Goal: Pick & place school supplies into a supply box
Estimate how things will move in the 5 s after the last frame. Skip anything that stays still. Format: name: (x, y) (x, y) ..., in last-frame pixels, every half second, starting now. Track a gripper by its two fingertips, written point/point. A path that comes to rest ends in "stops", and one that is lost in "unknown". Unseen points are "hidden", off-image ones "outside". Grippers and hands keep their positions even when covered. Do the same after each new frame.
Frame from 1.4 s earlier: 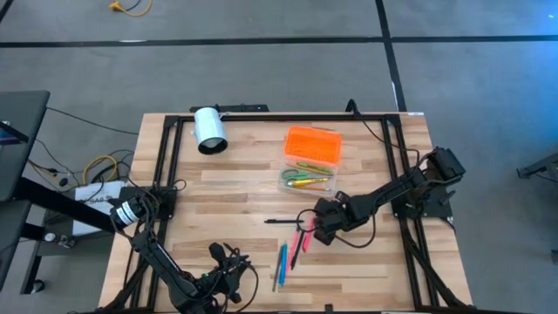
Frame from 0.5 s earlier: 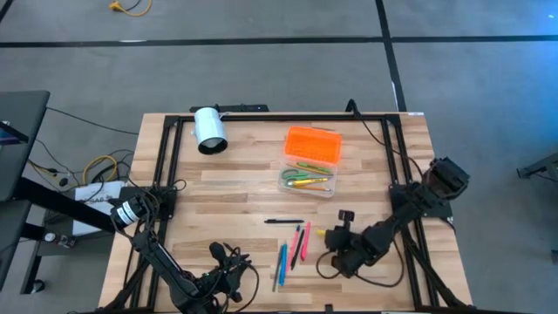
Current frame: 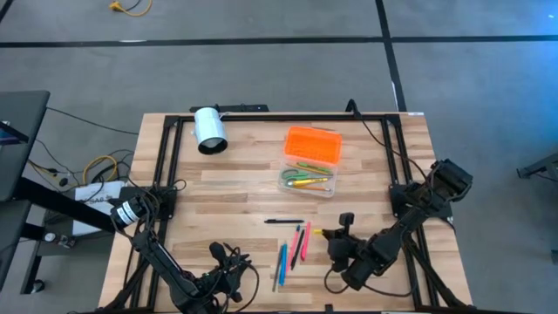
yellow marker: (330, 232) (323, 217) (316, 201) (309, 186) stops
black marker: hidden hidden hidden hidden hidden hidden hidden hidden (257, 266) (255, 268) (250, 276)
robot's left gripper: (249, 255)/(251, 260) (249, 255)/(251, 260) (249, 255)/(251, 260) (249, 255)/(251, 260) (249, 255)/(251, 260) (247, 259)/(248, 264) (249, 261)/(249, 265) (249, 260)/(248, 265) (241, 260)/(240, 265) (242, 262)/(242, 262) (247, 256)/(247, 257)
robot's right gripper: (323, 231)/(323, 231) (318, 217)/(318, 216) (314, 197)/(314, 197) (314, 180)/(314, 180) (311, 184)/(311, 184) (306, 199)/(306, 198) (310, 243)/(311, 233) (329, 272)/(329, 261) stops

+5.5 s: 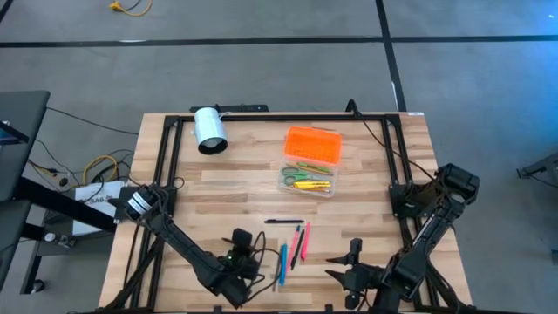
black marker: (248, 276) (274, 246) (296, 204) (307, 180) stops
robot's left gripper: (252, 248)/(252, 249) (274, 224)/(274, 225) (304, 189)/(304, 190) (316, 172)/(316, 173) (313, 163)/(315, 172) (296, 194)/(294, 205) (264, 230)/(262, 240) (243, 240)/(244, 250) stops
robot's right gripper: (326, 270)/(326, 260) (326, 269)/(326, 260) (327, 271)/(328, 262) (331, 276)/(331, 267) (331, 276)/(331, 266) (328, 272)/(328, 262) (312, 252)/(314, 243) (302, 240)/(305, 233) stops

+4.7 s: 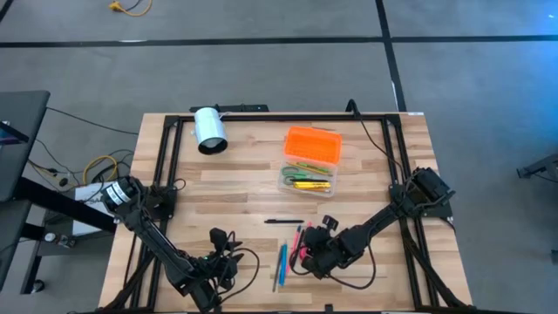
pink highlighter: (306, 241) (306, 241) (306, 241) (311, 246) (326, 256) (340, 266) (345, 267) (344, 269) (342, 270) (327, 260) (320, 247)
robot's right gripper: (305, 243)/(309, 236) (303, 239)/(306, 232) (304, 241)/(308, 234) (306, 245)/(309, 238) (324, 254)/(325, 246) (343, 272)/(344, 263) (347, 271)/(348, 261) (346, 269)/(346, 266) (339, 266)/(339, 265) (325, 257)/(325, 257) (319, 247)/(319, 247)

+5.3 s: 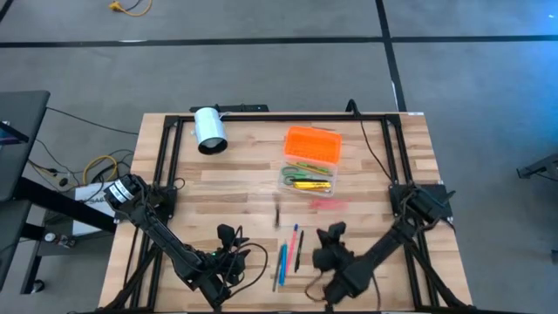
pink highlighter: (329, 204) (343, 208) (343, 208) (343, 208) (343, 208) (343, 208) (344, 208) (338, 216) (333, 223) (324, 208) (313, 188)
black pen with clip: (277, 214) (269, 194) stops
robot's right gripper: (317, 228)/(317, 228) (324, 216)/(324, 216) (343, 220)/(343, 220) (341, 215)/(342, 209) (342, 212)/(345, 201) (344, 210)/(346, 203) (346, 212)/(346, 208) (345, 220)/(345, 220) (338, 225)/(338, 225) (330, 217)/(330, 217) (322, 186)/(322, 185)

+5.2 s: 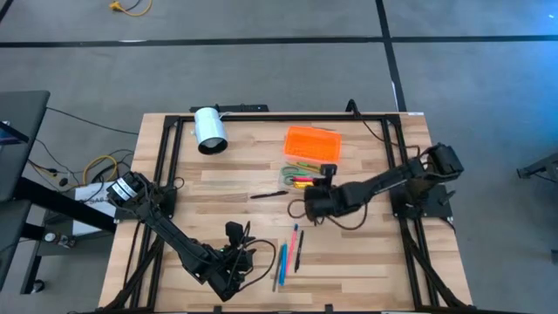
black pen with clip: (269, 194) (269, 194) (269, 194) (269, 194) (269, 194) (269, 194) (269, 194) (269, 197) (264, 212) (260, 224) (264, 218)
robot's left gripper: (256, 238)/(256, 249) (255, 240)/(256, 251) (255, 240)/(256, 251) (258, 229)/(259, 240) (268, 203)/(268, 213) (273, 187)/(274, 197) (272, 187)/(272, 197) (268, 199)/(268, 202) (260, 217)/(260, 218) (259, 223)/(259, 224) (263, 220)/(263, 221)
robot's right gripper: (314, 181)/(314, 181) (310, 179)/(310, 178) (310, 180)/(312, 172) (306, 212)/(307, 204) (316, 251)/(315, 244) (324, 268)/(324, 260) (326, 270)/(325, 262) (325, 269)/(325, 261) (325, 269)/(325, 261) (325, 269)/(325, 261) (322, 264)/(322, 256)

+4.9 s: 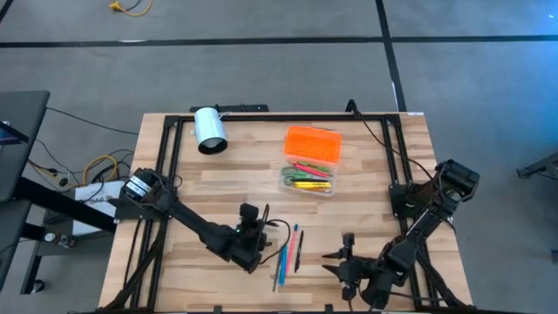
black pen with clip: (261, 222) (277, 202) (293, 182) (301, 171) (305, 171) stops
robot's left gripper: (261, 221)/(261, 221) (283, 205)/(283, 205) (302, 177)/(302, 178) (303, 169)/(303, 173) (302, 167)/(304, 177) (294, 215)/(293, 224) (268, 243)/(269, 252) (254, 244)/(257, 253) stops
robot's right gripper: (322, 265)/(322, 257) (322, 263)/(322, 255) (323, 262)/(323, 255) (323, 261)/(323, 254) (324, 260)/(324, 253) (316, 264)/(316, 256) (294, 255)/(294, 247) (294, 252)/(294, 245) (296, 248)/(297, 241) (299, 242)/(301, 235) (311, 241)/(314, 235)

